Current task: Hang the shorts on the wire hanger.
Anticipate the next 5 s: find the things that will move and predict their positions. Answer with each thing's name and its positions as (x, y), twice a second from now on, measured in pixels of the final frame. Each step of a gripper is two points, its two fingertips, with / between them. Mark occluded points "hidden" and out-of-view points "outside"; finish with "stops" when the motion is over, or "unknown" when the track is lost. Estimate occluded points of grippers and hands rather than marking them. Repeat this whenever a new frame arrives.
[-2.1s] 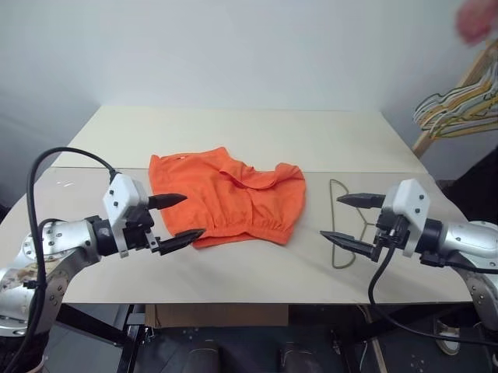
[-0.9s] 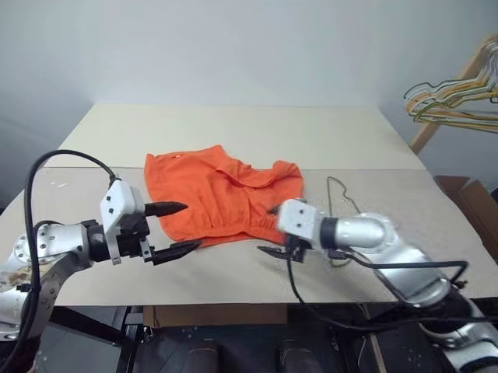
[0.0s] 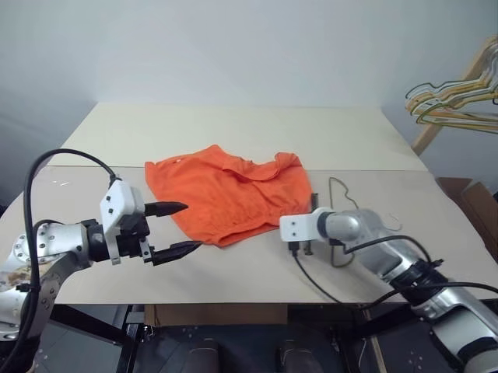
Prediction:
orange shorts: (230, 194) (253, 194) (252, 194) (252, 194) (252, 194) (262, 207) (263, 208) (264, 210) (256, 210) (243, 214) (239, 211)
olive green wire hanger: (351, 222) (346, 220) (345, 219) (345, 219) (344, 219) (341, 218) (342, 219) (343, 220) (340, 219) (337, 218) (334, 218)
left gripper: (188, 207)/(202, 242) (191, 204)/(205, 240) (193, 206)/(207, 242) (193, 205)/(208, 242) (195, 206)/(209, 242) (185, 207)/(190, 241) (185, 217)/(185, 241) (183, 224)/(181, 238) (175, 229)/(174, 234) (164, 225)/(163, 229) (165, 223)/(164, 227)
right gripper: (294, 221)/(293, 225) (324, 193)/(324, 198) (288, 213)/(285, 246) (276, 219)/(271, 248) (276, 233)/(275, 238) (306, 235)/(306, 239) (305, 234)/(306, 238) (304, 233)/(305, 236) (301, 234)/(302, 238) (298, 206)/(300, 209) (297, 193)/(298, 197)

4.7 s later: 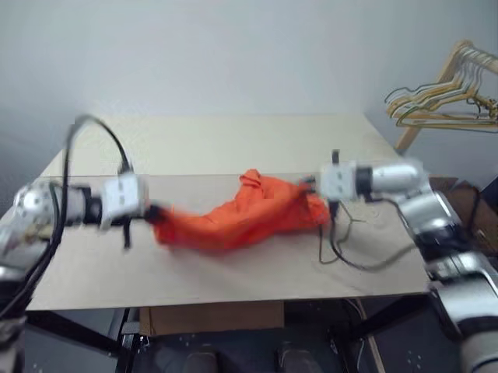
orange shorts: (243, 213) (237, 211) (231, 208) (224, 219) (223, 239) (228, 243) (230, 242) (232, 241) (230, 242) (227, 243) (224, 245)
olive green wire hanger: (338, 218) (331, 217) (324, 217) (323, 217) (329, 218) (334, 219) (339, 219) (342, 221) (350, 221) (327, 198) (296, 170)
left gripper: (166, 214)/(165, 218) (165, 229)/(164, 233) (163, 244)/(163, 248) (166, 277)/(165, 282) (170, 302)/(154, 320) (187, 247)/(179, 284) (205, 209)/(208, 252) (208, 210)/(211, 252) (208, 211)/(211, 254) (211, 181)/(218, 222) (215, 145)/(226, 181)
right gripper: (300, 185)/(301, 189) (296, 199)/(297, 202) (291, 212)/(292, 216) (288, 228)/(290, 232) (297, 245)/(302, 263) (335, 235)/(326, 261) (337, 237)/(324, 250) (340, 246)/(337, 251) (348, 248)/(346, 251) (343, 217)/(343, 220) (336, 178)/(336, 182)

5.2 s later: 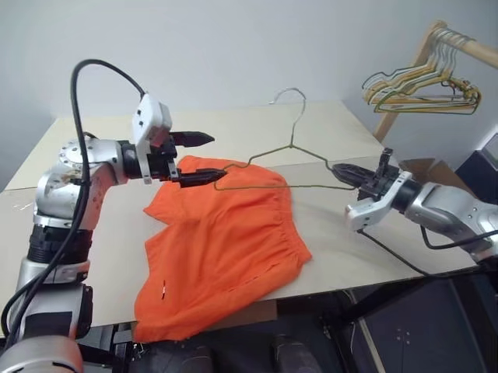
orange shorts: (222, 246) (218, 250) (215, 251) (216, 250) (219, 248) (225, 245) (225, 244) (225, 243) (224, 242) (218, 242) (209, 241)
olive green wire hanger: (286, 162) (269, 169) (267, 165) (265, 163) (269, 180) (270, 182) (275, 190) (307, 210) (335, 230) (350, 245) (336, 246)
left gripper: (215, 139)/(227, 173) (230, 180)/(237, 207) (230, 198)/(230, 201) (226, 193)/(226, 196) (223, 200)/(223, 204) (225, 201)/(225, 205) (229, 202)/(226, 214) (225, 196)/(223, 222) (223, 192)/(222, 226) (218, 192)/(218, 230) (216, 192)/(216, 231)
right gripper: (331, 166)/(331, 170) (315, 163)/(315, 167) (314, 160)/(314, 164) (314, 162)/(312, 187) (314, 178)/(309, 211) (307, 200)/(305, 209) (310, 218)/(309, 222) (333, 249)/(331, 253) (350, 276)/(349, 280) (362, 298)/(361, 302) (352, 294)/(351, 298)

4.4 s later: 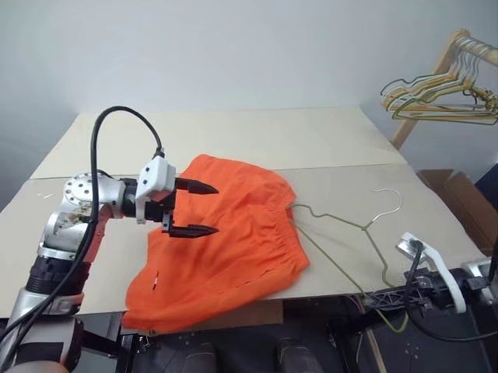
orange shorts: (219, 242) (211, 241) (202, 241) (207, 233) (207, 233) (213, 228) (213, 226) (206, 228) (201, 228) (204, 223) (207, 212)
olive green wire hanger: (352, 245) (339, 245) (325, 246) (324, 244) (325, 246) (314, 210) (299, 200) (282, 205) (276, 202) (279, 190) (272, 159)
left gripper: (219, 192)/(219, 230) (216, 192)/(216, 231) (213, 193)/(213, 231) (212, 193)/(212, 232) (211, 196)/(210, 235) (211, 199)/(210, 239) stops
right gripper: (363, 298)/(363, 302) (354, 295)/(353, 298) (345, 291)/(344, 295) (338, 287)/(337, 291) (344, 291)/(343, 295) (322, 245)/(322, 248) (304, 236)/(304, 239) (290, 241)/(290, 244) (283, 236)/(283, 240) (284, 225)/(284, 228) (280, 200)/(280, 203)

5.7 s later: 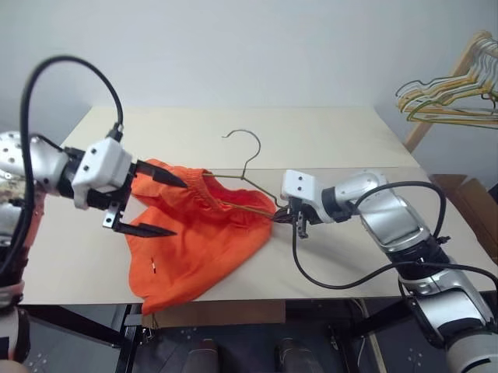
orange shorts: (196, 232) (195, 232) (193, 234) (191, 236) (190, 236) (189, 237) (194, 237) (198, 236) (207, 236) (213, 236) (216, 238)
olive green wire hanger: (236, 190) (232, 193) (230, 193) (227, 191) (227, 185) (226, 173) (223, 173) (220, 173) (213, 179) (211, 186) (214, 196)
left gripper: (188, 186)/(177, 234) (183, 153)/(178, 193) (190, 174)/(188, 204) (187, 187)/(192, 203) (191, 193)/(193, 197) (191, 192)/(192, 196) (188, 192)/(189, 196) (185, 193)/(186, 196) (177, 197)/(178, 200) (175, 202)/(176, 205) (180, 207)/(181, 210)
right gripper: (272, 215)/(272, 219) (270, 217)/(269, 221) (269, 217)/(268, 221) (269, 214)/(268, 220) (286, 201)/(280, 216) (324, 209)/(304, 226) (304, 214)/(293, 225) (284, 219)/(281, 225) (282, 216)/(283, 219) (289, 211)/(287, 217) (290, 208)/(284, 220)

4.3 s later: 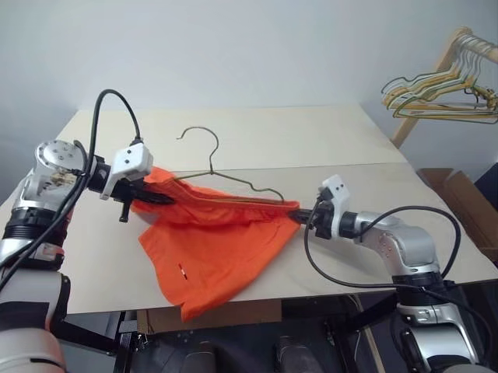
orange shorts: (212, 235) (215, 238) (218, 240) (220, 241) (221, 240) (220, 240) (221, 239) (223, 239) (225, 239) (230, 240) (236, 241)
olive green wire hanger: (210, 182) (213, 192) (216, 202) (218, 207) (221, 206) (220, 205) (232, 204) (238, 205) (243, 208) (249, 215) (254, 212)
left gripper: (174, 200)/(174, 203) (178, 205)/(179, 208) (183, 210)/(183, 213) (186, 212)/(186, 215) (187, 210)/(188, 213) (187, 208)/(188, 211) (172, 189)/(171, 217) (167, 193)/(169, 211) (160, 193)/(161, 200) (161, 188)/(161, 193) (165, 194)/(165, 199)
right gripper: (288, 213)/(288, 216) (290, 209)/(285, 219) (291, 206)/(282, 221) (287, 199)/(273, 219) (238, 193)/(228, 213) (222, 197)/(220, 201) (234, 196)/(233, 200) (240, 196)/(239, 200) (246, 200)/(245, 204) (254, 206)/(253, 210) (257, 204)/(256, 207)

